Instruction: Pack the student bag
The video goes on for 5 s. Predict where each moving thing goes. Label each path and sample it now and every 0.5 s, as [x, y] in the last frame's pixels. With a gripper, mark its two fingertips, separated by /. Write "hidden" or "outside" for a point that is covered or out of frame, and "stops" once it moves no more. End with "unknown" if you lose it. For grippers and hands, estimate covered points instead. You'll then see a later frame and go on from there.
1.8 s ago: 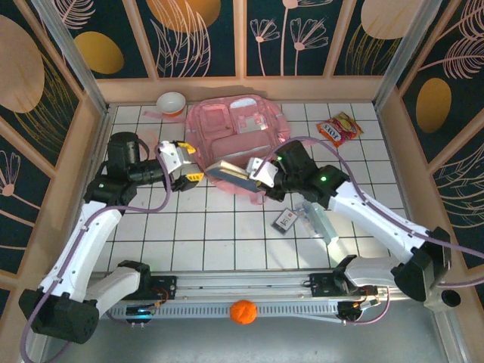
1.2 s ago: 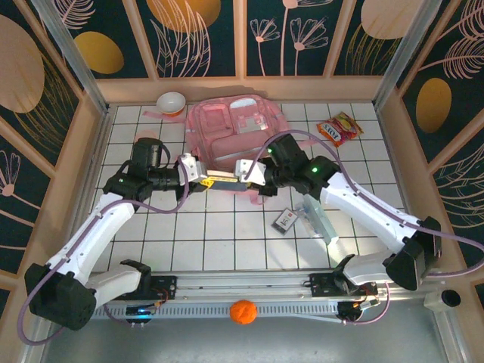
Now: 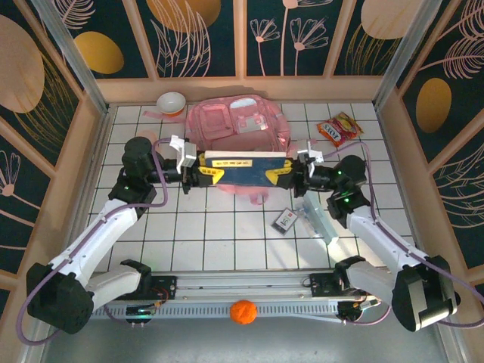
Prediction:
dark blue book: [246, 168] [310, 133] [316, 150] [316, 156] [320, 152] [298, 172] [268, 174] hidden hidden hidden [232, 157]
pink backpack: [237, 144] [237, 144] [237, 143] [233, 143] [230, 164] [235, 164] [237, 163] [237, 163] [237, 164] [237, 164] [233, 162]
robot's left gripper: [222, 164]/[223, 171] [231, 150]/[241, 169] [240, 145]/[252, 164] [242, 156]/[242, 156] [231, 156]/[231, 156] [232, 135]/[233, 135] [234, 132]/[234, 132] [235, 132]/[236, 133] [236, 133]/[236, 133] [234, 132]/[235, 132] [232, 135]/[232, 135]
robot's right gripper: [267, 171]/[267, 170] [322, 145]/[323, 145] [324, 158]/[325, 159] [323, 164]/[324, 165] [327, 160]/[328, 161] [307, 176]/[307, 177] [277, 180]/[278, 181] [258, 163]/[259, 164] [242, 157]/[243, 159] [242, 160]/[247, 172] [261, 167]/[269, 179]

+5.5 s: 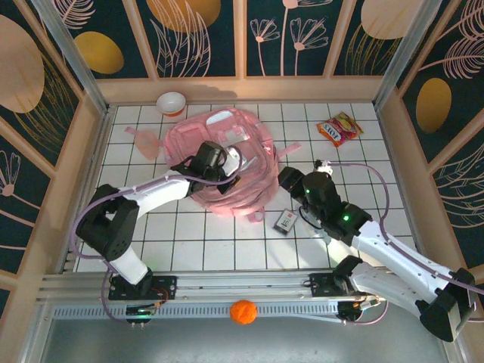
pink backpack: [222, 160] [222, 162] [222, 159] [222, 155] [222, 152] [232, 142] [237, 142] [236, 142] [232, 140] [229, 139] [232, 143]
robot's left gripper: [237, 175]/[237, 176] [221, 158]/[234, 169] [171, 154]/[187, 154] [168, 159]/[183, 157] [168, 162]/[183, 160] [174, 165]/[186, 166] [193, 175]/[203, 176] [199, 169]/[200, 169] [205, 168]/[205, 168] [214, 164]/[214, 164] [223, 162]/[229, 171]
robot's right gripper: [283, 172]/[296, 181] [265, 170]/[281, 168] [231, 198]/[235, 178] [233, 214]/[231, 196] [235, 182]/[235, 181] [251, 147]/[251, 146] [252, 147]/[252, 147] [252, 146]/[252, 145] [250, 150]/[250, 149] [237, 149]/[238, 149] [241, 161]/[241, 160]

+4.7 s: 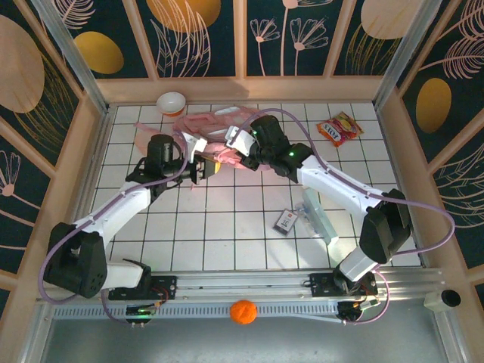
pink backpack: [228, 138] [235, 146] [239, 152] [243, 156] [245, 156] [246, 155] [246, 153] [245, 153] [242, 153] [236, 156] [226, 163]
robot's left gripper: [219, 164]/[219, 164] [215, 156]/[224, 175] [215, 165]/[221, 187] [228, 176]/[229, 176] [229, 174]/[229, 174] [232, 169]/[232, 170] [233, 170]/[233, 170] [233, 169]/[233, 169] [232, 169]/[232, 169] [226, 177]/[226, 177] [216, 173]/[222, 190]
robot's right gripper: [237, 149]/[238, 148] [251, 167]/[251, 166] [256, 170]/[256, 169] [263, 172]/[263, 162] [256, 173]/[268, 169] [245, 180]/[256, 184] [241, 171]/[253, 175] [251, 168]/[256, 169] [252, 165]/[254, 166] [263, 178]/[263, 178] [253, 199]/[253, 199]

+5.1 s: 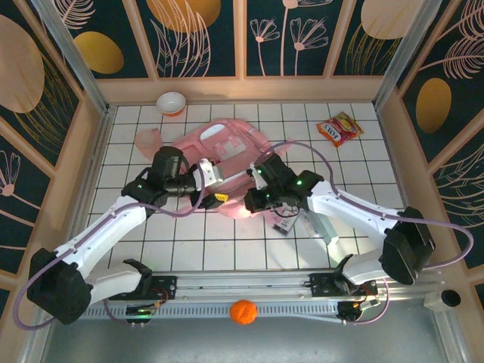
pink backpack: [223, 166] [219, 168] [216, 169] [215, 172] [214, 172] [213, 175] [212, 180] [213, 186] stops
robot's left gripper: [220, 174]/[226, 195] [232, 200]/[233, 202] [220, 201]/[220, 201] [234, 197]/[237, 216] [233, 206]/[234, 207] [229, 198]/[231, 217] [242, 205]/[242, 205] [233, 215]/[233, 216] [231, 205]/[233, 221] [220, 191]/[228, 214] [224, 190]/[232, 213]
robot's right gripper: [247, 204]/[247, 204] [242, 208]/[242, 208] [260, 200]/[260, 200] [250, 209]/[250, 209] [261, 200]/[261, 200] [256, 205]/[256, 205] [256, 204]/[256, 204] [273, 184]/[273, 184] [267, 171]/[274, 172] [282, 171]/[294, 172] [272, 185]/[284, 185]

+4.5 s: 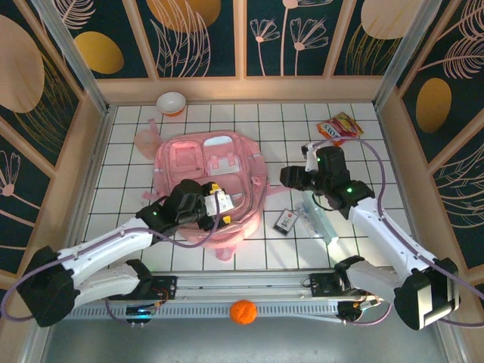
pink backpack: [210, 188] [210, 188] [212, 188] [215, 197] [214, 199] [214, 199] [214, 199] [214, 199] [214, 198] [214, 194] [214, 190]
robot's left gripper: [220, 191]/[228, 215] [224, 190]/[232, 213] [226, 192]/[226, 192] [221, 200]/[221, 201] [221, 201]/[221, 202] [223, 202]/[223, 202] [223, 201]/[223, 201] [223, 201]/[223, 201] [223, 201]/[223, 201] [222, 190]/[222, 190] [223, 186]/[223, 186]
robot's right gripper: [282, 173]/[294, 173] [272, 185]/[284, 185] [273, 177]/[286, 174] [259, 178]/[263, 166] [257, 197]/[256, 185] [256, 199]/[257, 190] [262, 195]/[266, 190] [255, 196]/[258, 194] [252, 199]/[253, 198] stops

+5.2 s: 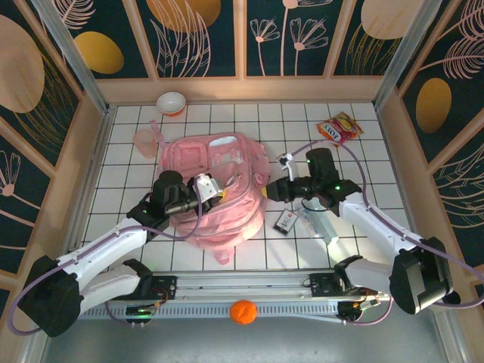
pink backpack: [215, 190] [217, 194] [217, 194] [218, 187] [220, 180] [221, 173] [225, 165] [230, 157] [232, 154] [226, 175] [230, 181]
robot's left gripper: [224, 189]/[224, 189] [226, 192]/[226, 192] [225, 194]/[225, 194] [221, 185]/[221, 185] [228, 177]/[228, 178] [235, 158]/[235, 158] [235, 141]/[235, 141] [231, 130]/[232, 130] [229, 128]/[229, 128] [238, 160]/[238, 160] [240, 165]/[240, 165]
robot's right gripper: [262, 191]/[265, 189] [259, 198]/[265, 193] [254, 191]/[256, 189] [253, 194]/[253, 194] [244, 199]/[244, 199] [241, 188]/[241, 188] [230, 191]/[230, 191] [217, 192]/[217, 192] [213, 192]/[224, 192] [240, 158]/[250, 166] [242, 152]/[250, 170]

